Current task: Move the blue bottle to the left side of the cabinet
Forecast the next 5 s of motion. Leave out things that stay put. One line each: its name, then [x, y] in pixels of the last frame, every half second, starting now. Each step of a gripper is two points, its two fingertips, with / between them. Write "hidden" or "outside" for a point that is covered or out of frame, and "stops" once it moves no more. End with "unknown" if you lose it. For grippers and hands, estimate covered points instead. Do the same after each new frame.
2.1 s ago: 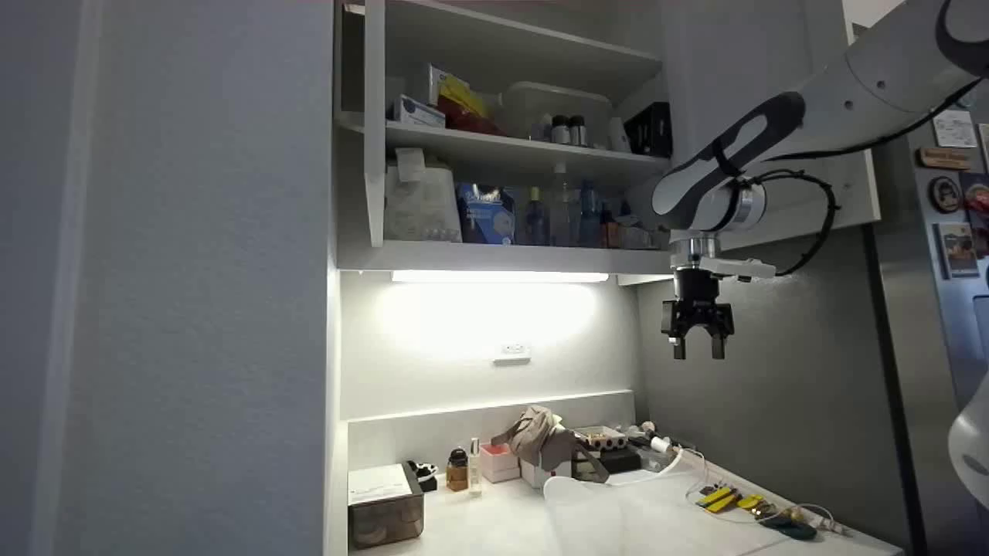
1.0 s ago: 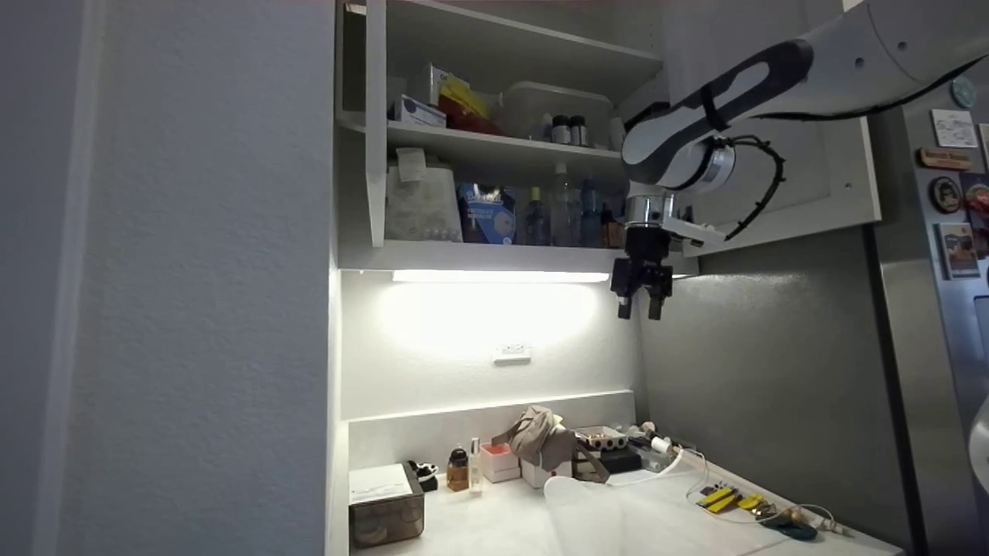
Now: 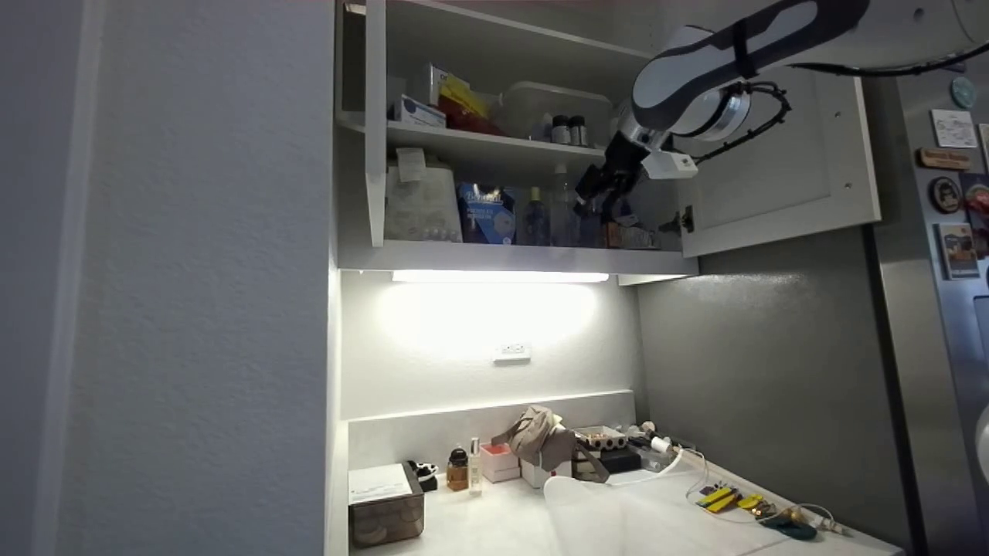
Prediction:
blue bottle: [589, 216] [589, 216] [589, 216] [589, 216] [589, 216] [589, 216] [588, 216] [587, 216] [586, 216] [579, 215] [559, 213]
gripper: [604, 209]/[579, 212] [603, 184]/[575, 190] [613, 190]/[582, 198] [611, 195]/[579, 203] [606, 188]/[573, 196] [607, 193]/[575, 201] [605, 191]/[573, 199] [600, 191]/[574, 198] [594, 193]/[576, 198] [586, 193]/[568, 197] [561, 193]/[544, 194]

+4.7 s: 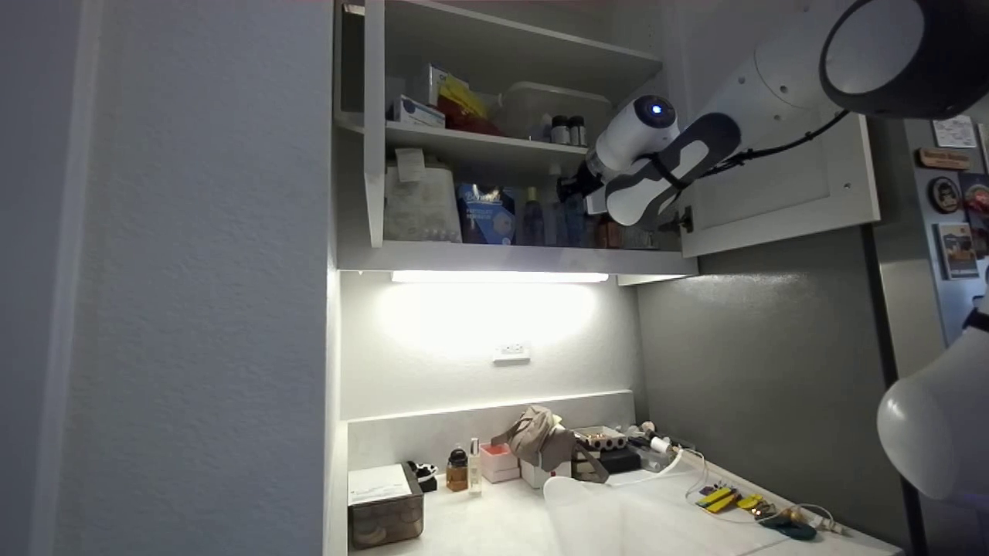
blue bottle: [575, 215] [551, 213] stops
gripper: [581, 194]/[563, 197] [551, 192]/[534, 193] [553, 178]/[536, 177] [563, 174]/[546, 173] [562, 177]/[545, 176] [563, 191]/[547, 189] [567, 199]/[553, 198] [566, 207]/[554, 204] [582, 205]/[570, 201] [596, 194]/[586, 188] [596, 190]/[589, 183]

